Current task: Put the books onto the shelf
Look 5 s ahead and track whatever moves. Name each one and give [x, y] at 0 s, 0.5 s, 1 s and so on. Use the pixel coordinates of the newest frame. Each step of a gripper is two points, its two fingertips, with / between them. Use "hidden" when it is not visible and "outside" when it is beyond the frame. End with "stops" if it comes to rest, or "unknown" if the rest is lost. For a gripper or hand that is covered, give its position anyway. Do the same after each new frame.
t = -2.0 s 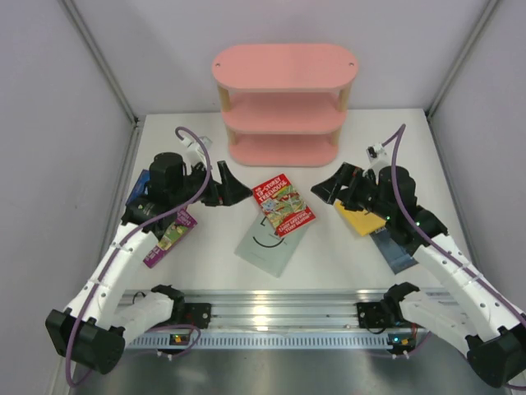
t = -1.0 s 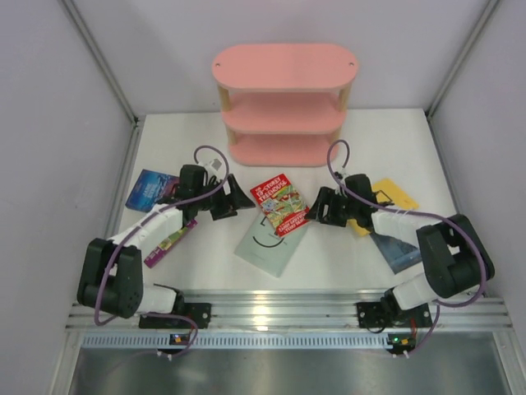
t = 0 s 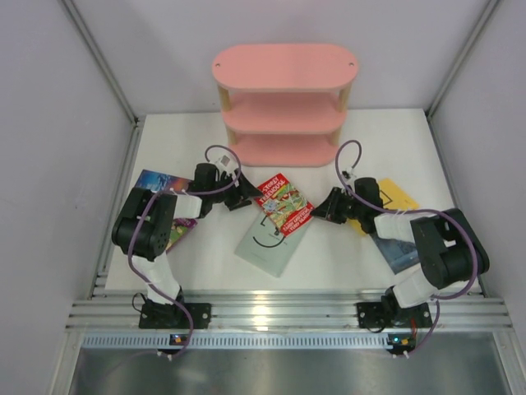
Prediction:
red illustrated book: [284, 204] [285, 203] [286, 195] [285, 94] [291, 58] [294, 56] [297, 55] [295, 56] [290, 60] stops
robot's left gripper: [251, 201]/[263, 194] [257, 199]/[261, 195] [259, 184]/[261, 183] [248, 104]/[248, 102] [259, 72]/[260, 69] [258, 69]/[264, 60] [240, 64]/[253, 55] [229, 61]/[244, 54] [233, 59]/[248, 53] [245, 58]/[258, 54] [248, 60]/[261, 57]
robot's right gripper: [312, 213]/[314, 213] [311, 212]/[313, 213] [315, 205]/[317, 206] [331, 91]/[333, 92] [329, 45]/[331, 46] [339, 33]/[340, 34] [340, 39]/[341, 40] [326, 43]/[330, 44] [331, 41]/[342, 46] [328, 53]/[338, 58] [314, 59]/[323, 62]

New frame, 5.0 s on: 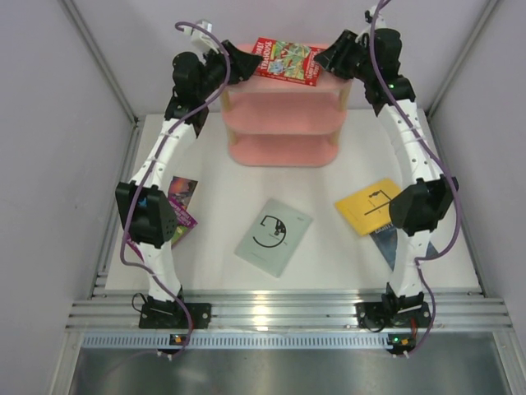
robot's left gripper: [248, 60]/[261, 57] [255, 63]/[268, 61] [259, 64]/[273, 62] [256, 64]/[266, 62] [241, 62]/[241, 62] [238, 61]/[238, 61] [232, 61]/[232, 61] [242, 65]/[242, 65] [245, 67]/[245, 67] [246, 69]/[246, 69] [231, 68]/[246, 66]
robot's right gripper: [314, 59]/[323, 62] [317, 53]/[324, 55] [323, 49]/[327, 50] [324, 50]/[331, 51] [330, 60]/[338, 62] [323, 64]/[329, 65] [324, 65]/[331, 66] [324, 66]/[328, 66] [321, 60]/[325, 60] [323, 58]/[327, 58] [332, 55]/[337, 56]

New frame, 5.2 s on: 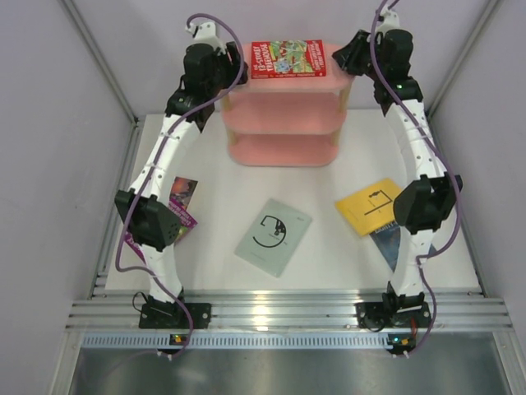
pale green book: [274, 237] [274, 237] [274, 237] [274, 237] [274, 232] [277, 226] [282, 201] [280, 185] [280, 175] [286, 174] [292, 161]
robot's left gripper: [226, 69]/[244, 65] [202, 93]/[227, 91] [228, 220]/[243, 217] [239, 239]/[249, 236] [249, 242]/[252, 240] [249, 240]/[253, 237] [239, 198]/[252, 189] [242, 207]/[254, 195] [252, 194]/[256, 187] [261, 186]/[262, 183] [266, 174]/[268, 170]
robot's right gripper: [334, 55]/[339, 56] [339, 80]/[355, 86] [300, 220]/[319, 227] [285, 232]/[303, 241] [276, 228]/[290, 237] [283, 235]/[285, 236] [287, 207]/[288, 209] [285, 191]/[286, 193] [279, 187]/[280, 189] [293, 189]/[295, 194] [306, 180]/[306, 181]

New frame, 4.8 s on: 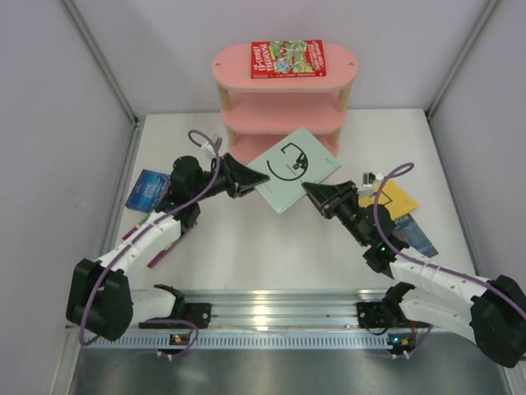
pale green book: [293, 170] [291, 145] [291, 126] [291, 115] [288, 106] [286, 105] [286, 106] [286, 107] [285, 108] [286, 107] [291, 104]
robot's left gripper: [267, 180]/[268, 177] [242, 161]/[254, 147] [214, 165]/[233, 152] [216, 177]/[234, 167] [211, 179]/[231, 170] stops
robot's right gripper: [305, 183]/[305, 185] [303, 163]/[303, 165] [301, 137]/[301, 139] [294, 119]/[294, 121] [289, 108]/[289, 110] [283, 115]/[284, 117] [286, 113]/[286, 116] [284, 115]/[284, 122] [283, 118]/[283, 124] [284, 117]/[284, 122] [290, 113]/[290, 118]

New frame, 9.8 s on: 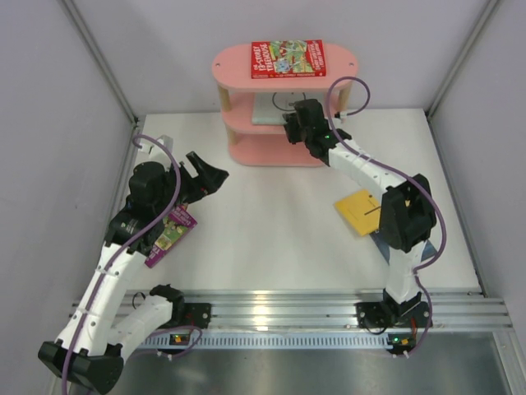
yellow book: [376, 207] [376, 207] [376, 207] [376, 207] [376, 207] [375, 205] [373, 196] [366, 181] [331, 160] [313, 138] [311, 117]
robot's left gripper: [206, 181]/[226, 172] [206, 181]/[226, 172] [203, 179]/[223, 170] [222, 201]/[239, 195] [225, 203]/[241, 197] [225, 202]/[241, 195] [223, 199]/[240, 192] [218, 179]/[237, 171] [212, 159]/[233, 151] [207, 154]/[229, 145] [206, 154]/[228, 145]
robot's right gripper: [285, 116]/[287, 125] [287, 117]/[289, 126] [302, 117]/[308, 138] [384, 184]/[393, 208] [382, 214]/[390, 235] [385, 215]/[388, 225] [380, 212]/[381, 213] [382, 197]/[382, 198] [346, 175]/[346, 175] [326, 153]/[326, 154] [322, 131]/[322, 132]

